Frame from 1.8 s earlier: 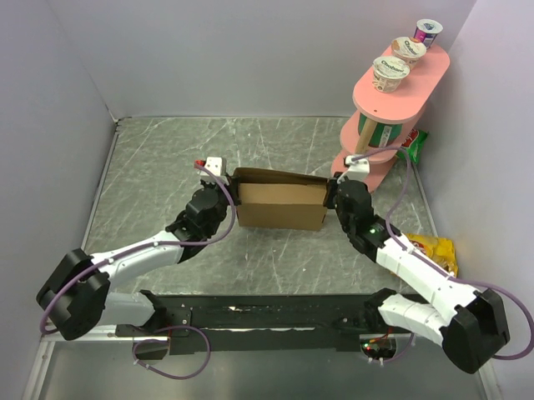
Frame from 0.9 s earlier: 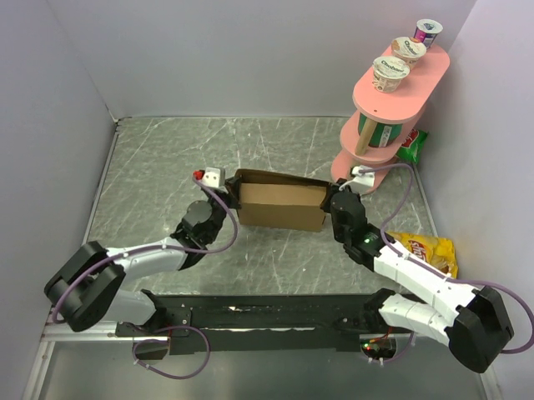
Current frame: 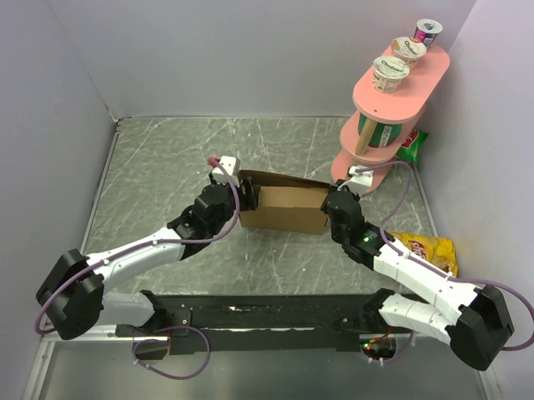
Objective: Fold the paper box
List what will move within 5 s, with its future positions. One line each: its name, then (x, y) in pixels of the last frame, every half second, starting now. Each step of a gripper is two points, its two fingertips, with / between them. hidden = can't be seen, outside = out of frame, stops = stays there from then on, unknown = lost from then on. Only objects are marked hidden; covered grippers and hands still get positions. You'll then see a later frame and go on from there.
brown cardboard box: (284, 202) (280, 203) (279, 203) (279, 203) (279, 204) (276, 206) (276, 207) (276, 207) (275, 208) (275, 210) (277, 212)
robot's left gripper: (240, 184)/(259, 187) (224, 203)/(248, 212) (220, 182)/(243, 191) (232, 164)/(244, 166) (239, 167)/(239, 167) (235, 167)/(235, 167) (235, 167)/(235, 167) (234, 170)/(234, 170) (233, 172)/(233, 172) (233, 176)/(233, 176) (235, 180)/(235, 180)
robot's right gripper: (330, 192)/(330, 192) (327, 192)/(327, 192) (327, 192)/(327, 192) (327, 193)/(327, 193) (325, 193)/(329, 194) (320, 196)/(342, 200) (312, 214)/(336, 211) (306, 190)/(332, 186) (284, 176)/(310, 171) (284, 178)/(308, 175) (288, 182)/(312, 180)

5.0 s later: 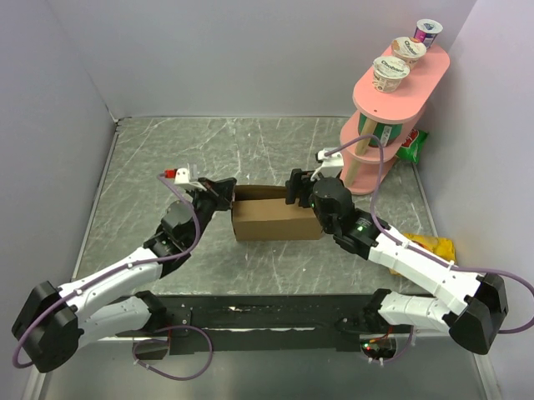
brown cardboard box: (277, 212) (278, 215) (282, 216) (292, 218) (295, 220) (294, 225) stops
robot's left gripper: (235, 180)/(235, 180) (235, 183)/(235, 183) (239, 187)/(239, 187) (250, 186)/(250, 186) (254, 186)/(254, 186) (252, 186)/(262, 189) (235, 202)/(253, 208) (246, 201)/(256, 205) (252, 196)/(253, 197) stops
robot's right gripper: (288, 182)/(312, 181) (286, 183)/(313, 181) (276, 185)/(303, 174) (270, 200)/(287, 177) (275, 194)/(278, 189) (277, 197)/(278, 194) stops

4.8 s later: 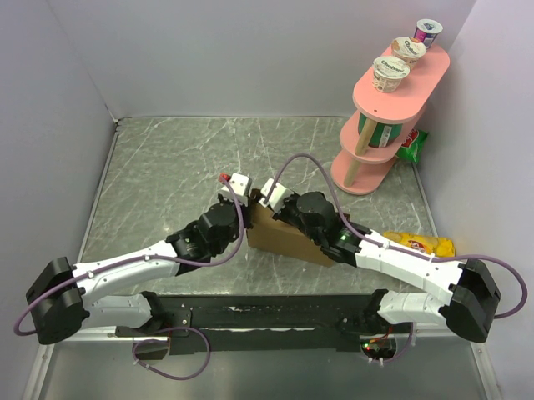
robot's left gripper: (254, 200)/(254, 200) (251, 204)/(255, 206) (244, 215)/(259, 223) (234, 206)/(248, 208) (237, 211)/(249, 215) (243, 213)/(252, 215) (251, 208)/(255, 209) (257, 204)/(263, 206) (246, 202)/(264, 209) (235, 222)/(250, 231) (240, 223)/(254, 232)
robot's right gripper: (279, 196)/(280, 195) (277, 199)/(278, 198) (281, 200)/(281, 199) (278, 204)/(278, 204) (278, 203)/(278, 203) (279, 203)/(279, 203) (282, 208)/(282, 208) (280, 214)/(280, 214) (282, 211)/(282, 211) (272, 220)/(284, 207) (270, 226)/(291, 204)

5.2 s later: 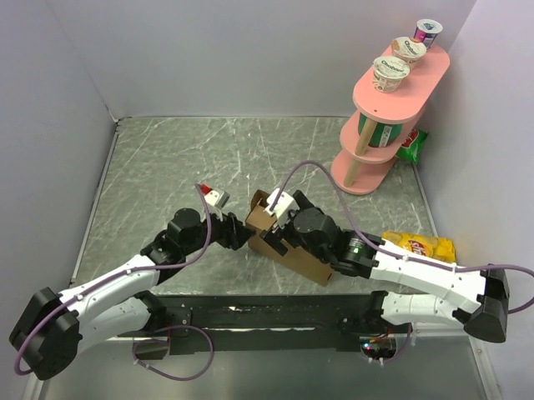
brown cardboard box: (295, 238) (296, 237) (298, 236) (299, 235) (298, 233) (296, 230) (297, 233) (297, 233) (298, 242) (299, 255) (300, 259)
robot's right gripper: (270, 231)/(291, 206) (274, 180)/(301, 167) (266, 171)/(290, 158) (256, 178)/(273, 162) (250, 189)/(265, 172) (248, 191)/(266, 172) (255, 182)/(278, 163) (255, 177)/(278, 160) (255, 184)/(278, 169) (264, 189)/(279, 182) (265, 191)/(280, 184)

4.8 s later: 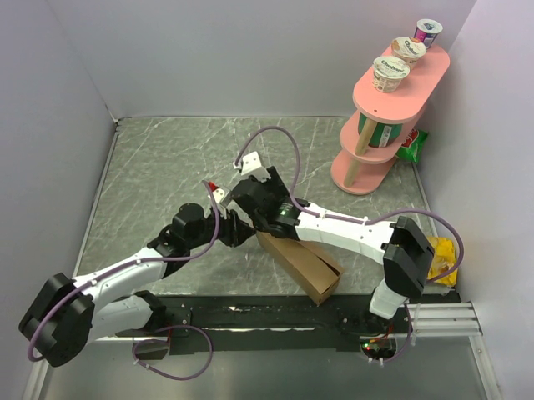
brown cardboard box: (300, 258) (299, 261) (300, 262) (302, 262) (303, 262) (303, 262) (303, 262) (302, 263) (302, 258) (302, 251) (303, 248)
robot's left gripper: (248, 225)/(255, 230) (248, 223)/(256, 228) (245, 220)/(254, 225) (237, 216)/(251, 225) (240, 206)/(255, 216) (244, 200)/(259, 210) (251, 238)/(262, 249) (274, 275)/(284, 285) (297, 275)/(307, 284) (294, 265)/(306, 273) (297, 262)/(309, 269)
robot's right gripper: (265, 189)/(280, 183) (266, 191)/(280, 185) (263, 193)/(285, 185) (271, 193)/(298, 182) (289, 212)/(316, 198) (315, 260)/(336, 243) (325, 272)/(343, 259) (317, 276)/(336, 265) (312, 272)/(333, 263) (308, 259)/(331, 252) (302, 253)/(328, 247)

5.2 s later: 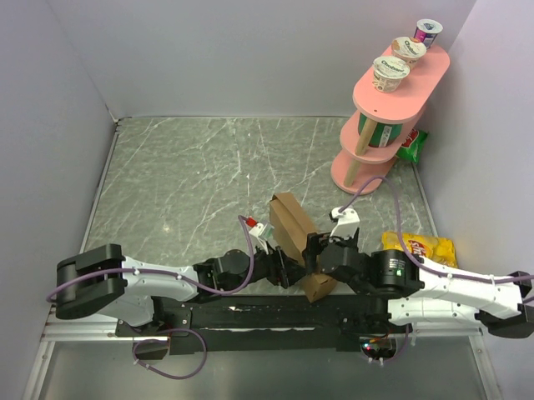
brown cardboard box: (303, 247) (308, 245) (314, 244) (320, 241) stops
robot's left gripper: (297, 261)/(310, 269) (294, 264)/(308, 272) (285, 248)/(300, 255) (289, 239)/(301, 247) (299, 240)/(308, 247) (306, 238)/(313, 244) (308, 237)/(315, 243) (309, 237)/(316, 243) (307, 234)/(315, 242) (291, 232)/(306, 241) (298, 257)/(312, 265)
robot's right gripper: (302, 252)/(328, 247) (300, 254)/(331, 249) (293, 255)/(325, 248) (301, 252)/(331, 248) (300, 255)/(327, 251) (314, 247)/(339, 248) (333, 242)/(351, 245) (323, 240)/(344, 243) (318, 240)/(335, 244) stops

